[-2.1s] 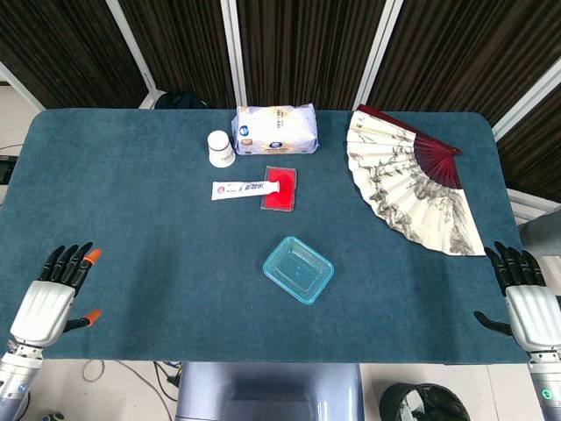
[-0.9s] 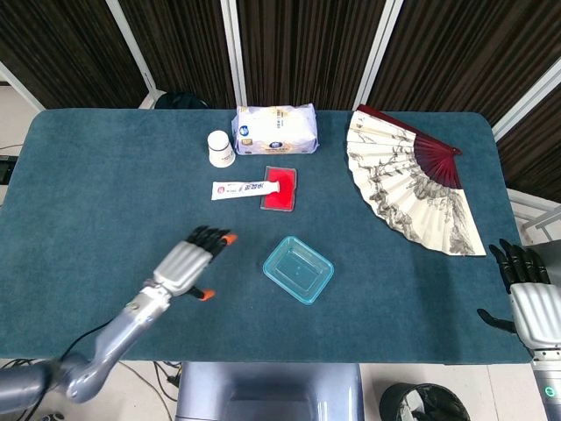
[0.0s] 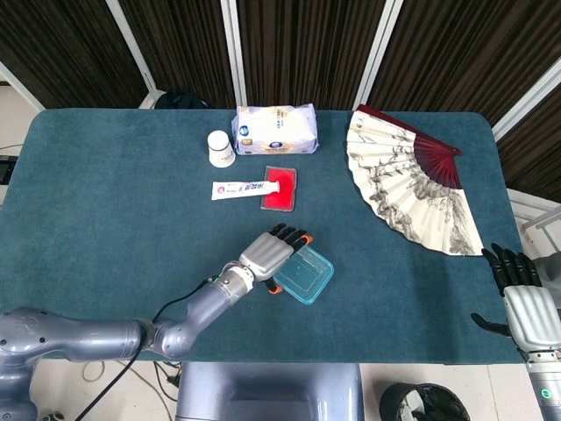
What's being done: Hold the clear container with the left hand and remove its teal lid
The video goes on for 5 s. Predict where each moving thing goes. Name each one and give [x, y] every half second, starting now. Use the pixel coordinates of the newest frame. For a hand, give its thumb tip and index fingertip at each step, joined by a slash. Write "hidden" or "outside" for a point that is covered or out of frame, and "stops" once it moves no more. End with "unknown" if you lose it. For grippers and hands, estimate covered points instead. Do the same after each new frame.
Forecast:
teal lid: [298, 269] [303, 267] [296, 265] [280, 273] [285, 279] [290, 281] [299, 285] stops
clear plastic container: [298, 271] [303, 268] [296, 266] [280, 273] [285, 280] [290, 282] [299, 286] stops
left robot hand: [280, 289]/[311, 238] [290, 290]/[321, 239] [282, 288]/[313, 239] [265, 293]/[300, 247] [269, 300]/[304, 255] [275, 303]/[308, 258] [284, 307]/[316, 261] [287, 310]/[315, 261] stops
right robot hand: [472, 315]/[483, 250] [472, 315]/[483, 250] [469, 315]/[480, 251] [450, 321]/[455, 256] [395, 332]/[390, 270] [344, 328]/[341, 266] [329, 323]/[330, 261] [324, 324]/[330, 263] [321, 325]/[329, 265] [317, 323]/[327, 262] [315, 323]/[328, 261]

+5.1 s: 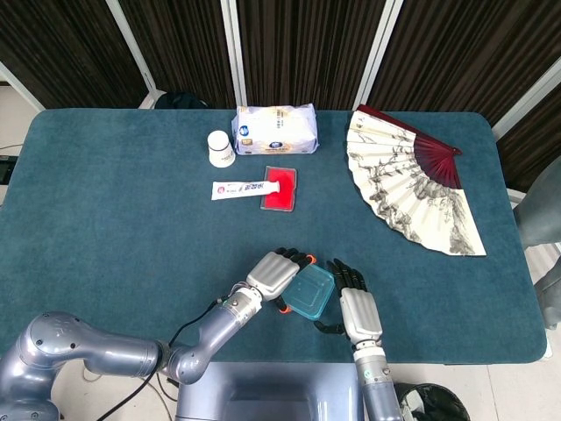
right robot hand: [315, 323]/[328, 261] [312, 322]/[326, 261] [311, 320]/[327, 259] [310, 317]/[329, 256] [310, 315]/[330, 253] [312, 313]/[332, 252] [313, 312]/[332, 251] [313, 308]/[333, 246] [320, 308]/[338, 242] [322, 307]/[334, 252] [324, 302]/[328, 265]

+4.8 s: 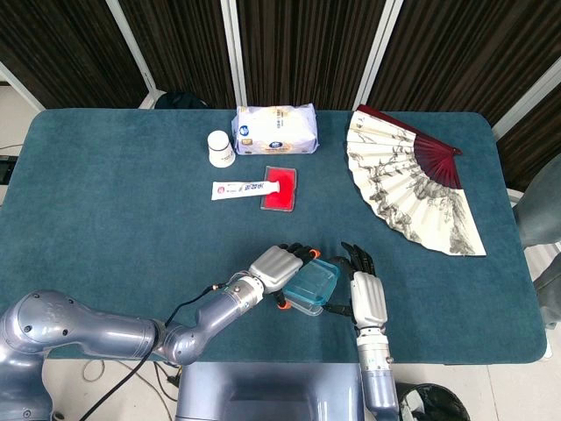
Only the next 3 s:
teal lid: [305, 279] [304, 276] [309, 268] [310, 265] [345, 247] [382, 243] [376, 246]
clear plastic container: [302, 284] [298, 282] [295, 284] [295, 289] [288, 296] stops
left robot hand: [289, 306]/[318, 255] [285, 303]/[316, 252] [280, 298]/[311, 245] [264, 284]/[295, 231] [245, 263]/[266, 203] [202, 272]/[216, 207] [167, 287]/[177, 221]
right robot hand: [323, 305]/[330, 260] [327, 297]/[325, 274] [330, 284]/[329, 275] [337, 280]/[334, 272] [362, 251]/[362, 243] [397, 243]/[396, 232] [404, 244]/[427, 194]

